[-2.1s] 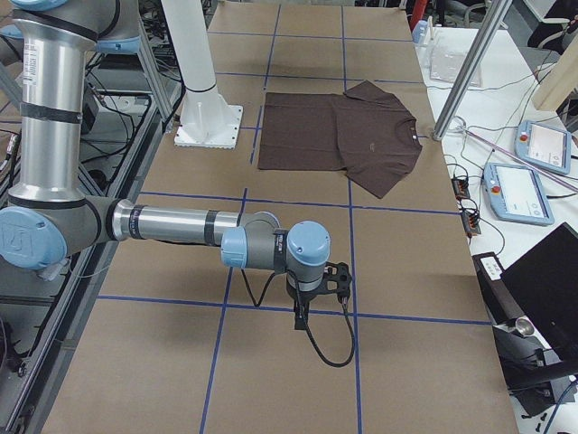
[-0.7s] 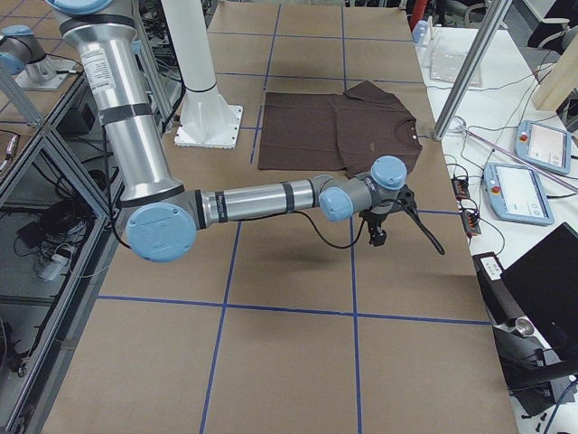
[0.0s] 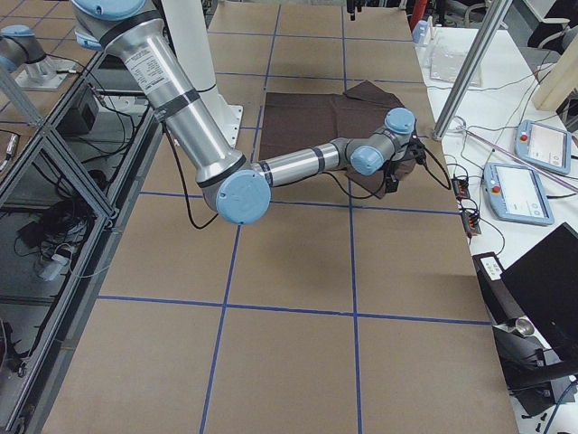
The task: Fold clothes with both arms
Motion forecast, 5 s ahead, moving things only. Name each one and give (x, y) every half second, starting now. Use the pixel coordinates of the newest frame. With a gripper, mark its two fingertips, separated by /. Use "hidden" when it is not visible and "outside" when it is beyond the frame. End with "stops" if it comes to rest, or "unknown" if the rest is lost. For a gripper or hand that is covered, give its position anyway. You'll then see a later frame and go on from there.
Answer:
robot's right gripper: (380, 171)/(387, 191) (376, 175)/(381, 194) (376, 183)/(380, 199) (378, 185)/(382, 200) (376, 188)/(380, 201) (376, 190)/(379, 198) (380, 184)/(380, 185) (384, 156)/(384, 156) (376, 146)/(376, 147) stops

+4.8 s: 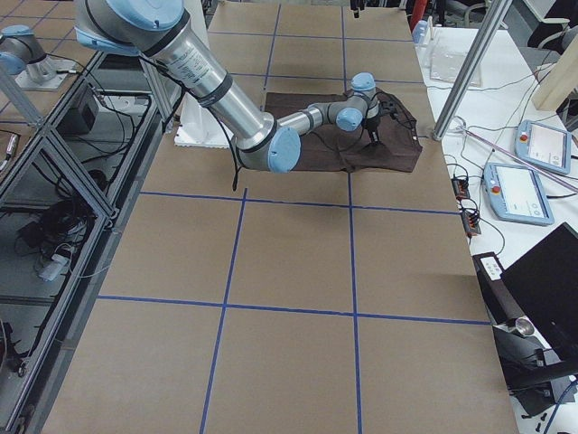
robot's left gripper: (361, 12)/(356, 19) (363, 13)/(357, 21) (361, 27)/(358, 34) (357, 50)/(358, 58) (365, 68)/(368, 76) (369, 75)/(372, 84) (367, 79)/(371, 88) (368, 80)/(370, 88) (369, 83)/(370, 86) (370, 83)/(370, 83) (374, 84)/(374, 84)
robot's right gripper: (375, 145)/(375, 145) (376, 139)/(378, 144) (389, 122)/(392, 138) (388, 140)/(392, 159) (372, 152)/(377, 171) (370, 151)/(375, 170) stops

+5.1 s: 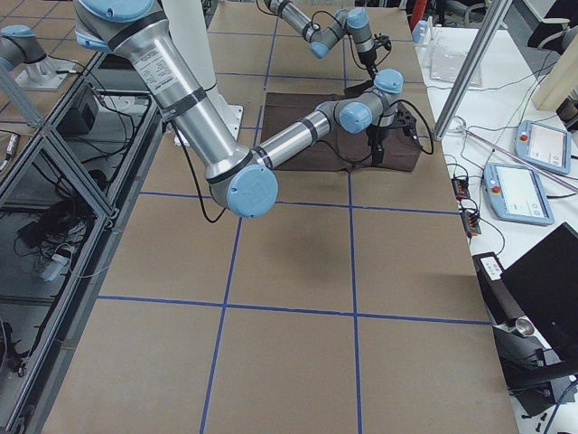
robot's left gripper: (375, 85)/(375, 86) (376, 104)/(376, 104) (377, 107)/(378, 108) (373, 101)/(379, 107) (352, 85)/(357, 92) (333, 63)/(334, 70) stops
robot's right gripper: (370, 146)/(374, 165) (369, 147)/(373, 166) (368, 148)/(372, 167) (363, 148)/(368, 167) (329, 147)/(329, 165) (285, 146)/(281, 163) (265, 151)/(261, 168) (263, 157)/(259, 173) (263, 156)/(259, 172) (263, 159)/(259, 174) (262, 161)/(260, 171)

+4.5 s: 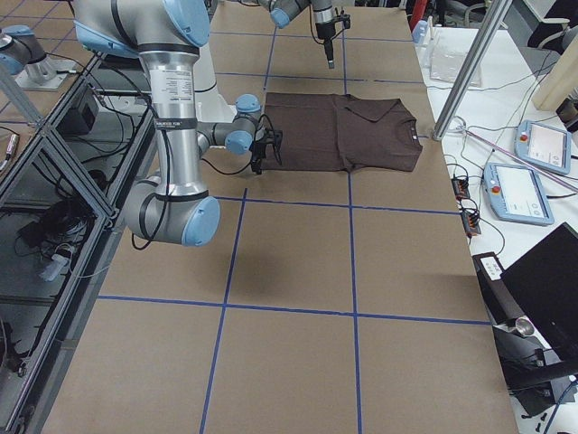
robot's left gripper: (330, 62)/(331, 70) (331, 63)/(331, 70) (331, 63)/(331, 70) (326, 67)/(327, 74) (295, 76)/(299, 83) (277, 81)/(282, 90) (269, 87)/(275, 96) (268, 89)/(273, 98) (268, 91)/(272, 99) stops
robot's right gripper: (263, 159)/(259, 174) (262, 161)/(259, 171) (261, 166)/(261, 168) (261, 165)/(261, 165) (263, 157)/(263, 157) stops

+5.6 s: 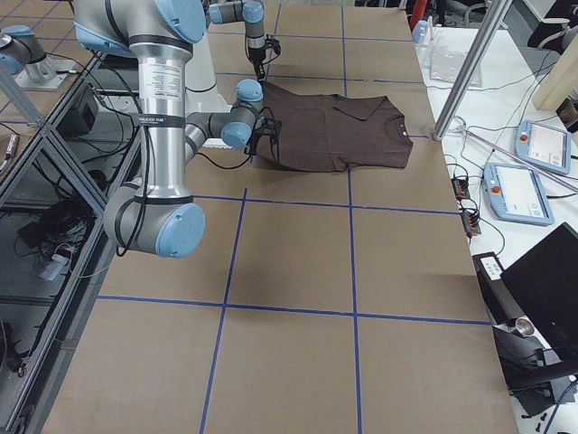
dark brown T-shirt: (330, 131) (321, 132) (313, 132) (319, 132) (329, 133) (337, 133) (340, 132) stops
robot's left gripper: (260, 86)/(260, 86) (245, 74)/(245, 74) (246, 71)/(246, 71) (281, 65)/(281, 65) (319, 66)/(319, 66) (345, 79)/(345, 79) (353, 83)/(353, 83) (359, 86)/(359, 86) stops
robot's right gripper: (253, 154)/(253, 154) (229, 148)/(229, 148) (246, 136)/(246, 136) (294, 132)/(294, 132) (326, 138)/(326, 139) (351, 151)/(351, 151) (366, 154)/(366, 154) (376, 159)/(376, 159) stops

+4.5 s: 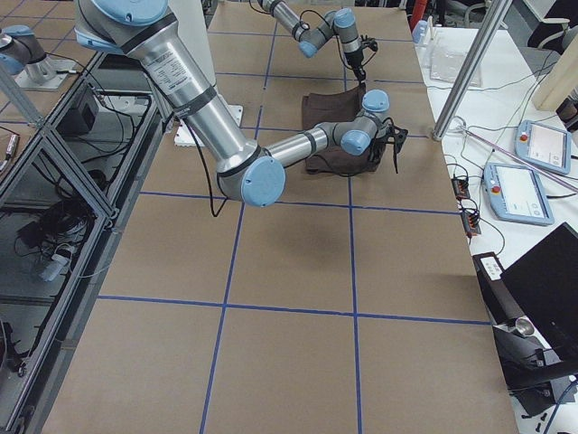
dark brown T-shirt: (342, 133) (342, 133) (342, 134) (342, 134) (342, 134) (336, 137) (327, 141) (316, 146) (300, 149) (289, 151) (288, 151)
robot's left gripper: (362, 87)/(362, 88) (363, 88)/(363, 88) (363, 84)/(367, 89) (363, 79)/(369, 86) (363, 78)/(369, 84) (363, 77)/(369, 84) (363, 77)/(369, 83) (356, 75)/(361, 80) (346, 66)/(348, 67) (348, 54)/(345, 54) (349, 37)/(344, 35)
robot's right gripper: (377, 161)/(377, 161) (375, 159)/(374, 160) (374, 151)/(369, 164) (341, 148)/(335, 167) (310, 160)/(305, 178) (307, 164)/(305, 173) (301, 168)/(301, 169) (259, 164)/(258, 164) (231, 151)/(231, 151) (229, 144)/(229, 145) (232, 135)/(231, 146)

